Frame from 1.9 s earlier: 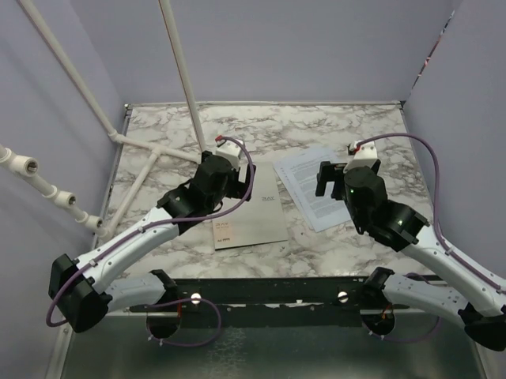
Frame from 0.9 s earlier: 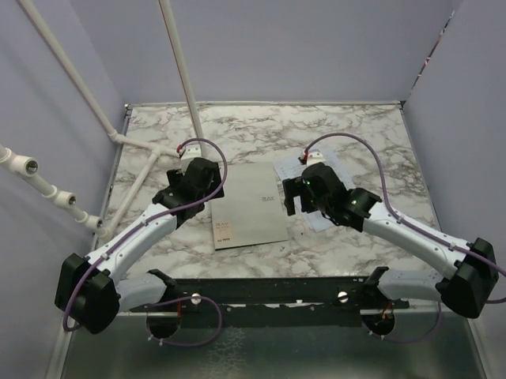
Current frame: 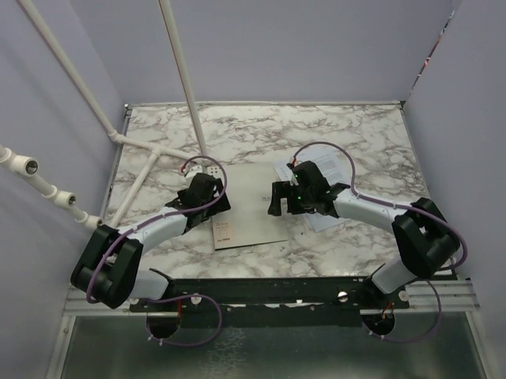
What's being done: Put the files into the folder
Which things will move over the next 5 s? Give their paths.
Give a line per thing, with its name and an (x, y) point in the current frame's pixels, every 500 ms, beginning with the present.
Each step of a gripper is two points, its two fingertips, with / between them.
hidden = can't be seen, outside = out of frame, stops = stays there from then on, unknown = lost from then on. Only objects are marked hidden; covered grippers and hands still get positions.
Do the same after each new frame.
beige folder with black interior: (248, 206) (251, 205) (264, 207) (265, 215) (262, 214) (260, 211) (265, 213) (268, 213) (271, 209) (272, 200) (271, 208)
printed white paper sheets: (319, 187) (323, 189) (336, 193) (338, 193) stops
robot's left gripper: (202, 209)/(226, 201) (216, 202)/(238, 195) (230, 204)/(252, 201) (231, 211)/(252, 206) (229, 211)/(250, 205) (226, 213)/(246, 206) (232, 220)/(249, 212) (231, 215)/(247, 206) (230, 193)/(249, 185) (232, 168)/(255, 161) (230, 162)/(255, 156)
robot's right gripper: (270, 211)/(292, 209) (270, 210)/(290, 210) (280, 216)/(299, 217) (282, 224)/(300, 227) (283, 223)/(296, 226) (282, 210)/(290, 211) (280, 210)/(285, 211) (283, 213)/(287, 213) (286, 205)/(286, 205) (286, 190)/(286, 190) (268, 190)/(268, 190)

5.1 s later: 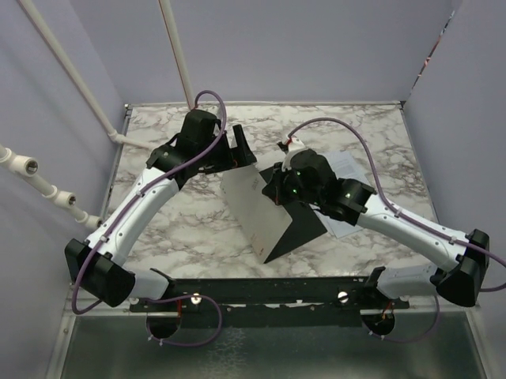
beige folder with black interior: (270, 210) (268, 211) (270, 213) (278, 214) (270, 216) (268, 216) (268, 213) (259, 216) (259, 216) (257, 214) (256, 205)
printed white paper sheets: (342, 194) (341, 193) (342, 193) (366, 193) stops
robot's left gripper: (230, 165)/(255, 159) (228, 173)/(253, 168) (231, 180)/(242, 178) (233, 184)/(233, 184) (223, 183)/(223, 183) (218, 180)/(218, 180) (208, 186)/(208, 186) (179, 198)/(201, 189) (173, 194)/(199, 185) (178, 198)/(204, 190) (179, 198)/(205, 190)
robot's right gripper: (264, 190)/(264, 190) (245, 198)/(245, 198) (242, 202)/(242, 202) (237, 208)/(237, 208) (230, 211)/(252, 198) (259, 219)/(288, 207) (270, 225)/(297, 217) (260, 218)/(285, 213) (254, 212)/(274, 208) (262, 207)/(269, 206) (262, 199)/(266, 199)

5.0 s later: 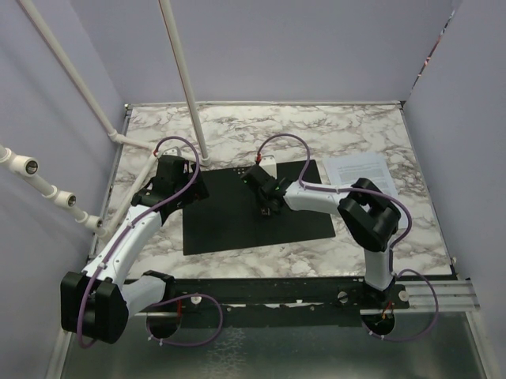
robot's left gripper: (179, 198)/(205, 190) (179, 198)/(205, 190) (191, 202)/(215, 196) (206, 223)/(230, 217) (207, 217)/(231, 210) (208, 218)/(231, 211) (209, 221)/(233, 213) (210, 224)/(234, 216) (209, 224)/(233, 216) stops
robot's right gripper: (262, 199)/(267, 198) (256, 189)/(276, 187) (270, 196)/(287, 193) (267, 209)/(274, 208) (258, 209)/(263, 208) (259, 210)/(263, 209) (262, 210)/(265, 209) (264, 210)/(265, 210) stops

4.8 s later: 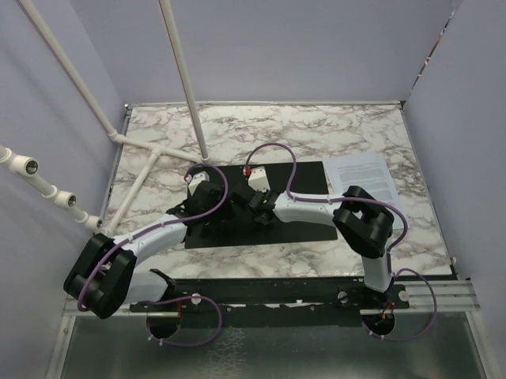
beige folder with black interior: (258, 204) (258, 204) (262, 205) (265, 206) (265, 206) (268, 209) stops
robot's right gripper: (268, 211)/(268, 211) (268, 212)/(268, 212) (273, 215)/(273, 215) (275, 216)/(275, 216) (275, 216)/(275, 216) (280, 215)/(280, 215) (282, 209)/(282, 209) (284, 197)/(285, 197) (295, 207)/(316, 207) (318, 218)/(345, 225) (321, 226)/(347, 237)

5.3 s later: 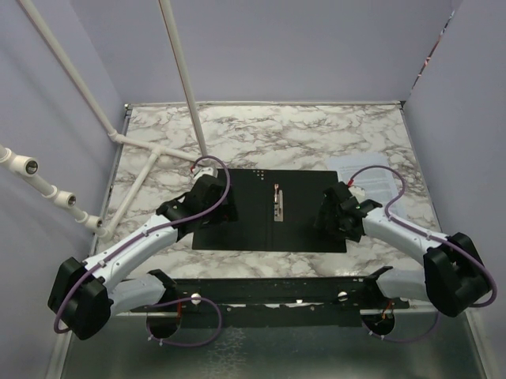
beige folder with black interior: (270, 210) (251, 205) (244, 203) stops
printed white paper sheets: (367, 193) (367, 193) (367, 193) (367, 193) (366, 192) (366, 192) (365, 192) (358, 192) (350, 193) stops
robot's left gripper: (211, 216)/(237, 213) (208, 216)/(235, 213) (210, 213)/(236, 210) (212, 213)/(238, 211) (219, 214)/(244, 213) (222, 216)/(246, 215) (222, 217)/(247, 217) (222, 218)/(247, 217) (226, 218)/(250, 218) (268, 197)/(292, 197) (305, 199)/(328, 199)
robot's right gripper: (320, 227)/(345, 236) (304, 213)/(328, 218) (306, 203)/(331, 209) (348, 175)/(375, 186) (383, 169)/(407, 183) (381, 177)/(402, 191) (382, 179)/(395, 188) (382, 188)/(382, 188) (384, 183)/(386, 185) (378, 182)/(394, 196) (373, 183)/(388, 197)

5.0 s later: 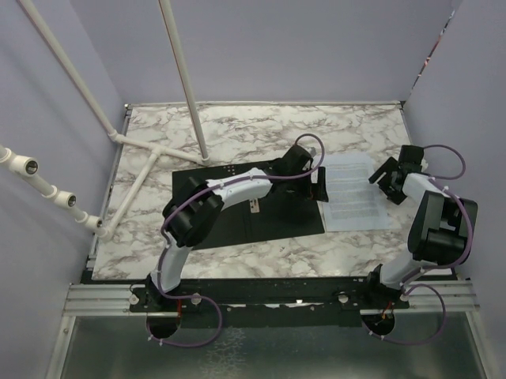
printed white paper sheets: (350, 193) (349, 191) (349, 191) (348, 190) (348, 190) (348, 190) (346, 190) (347, 190) (355, 187) (361, 181) (361, 178)
robot's left gripper: (305, 199)/(327, 199) (324, 198)/(345, 198) (326, 198)/(347, 197) (326, 198)/(347, 198) (315, 191)/(337, 194) (315, 192)/(337, 195) (319, 191)/(342, 193) (322, 191)/(344, 193) (322, 190)/(344, 193) (315, 193)/(338, 195) (312, 177)/(335, 177)
robot's right gripper: (373, 183)/(388, 197) (367, 189)/(377, 199) (365, 197)/(366, 198) (375, 178)/(390, 194) (372, 183)/(387, 199) (366, 179)/(379, 193) (360, 179)/(371, 191) (361, 193)/(365, 198) (373, 183)/(375, 186) (375, 182)/(378, 185) (375, 164)/(377, 166)

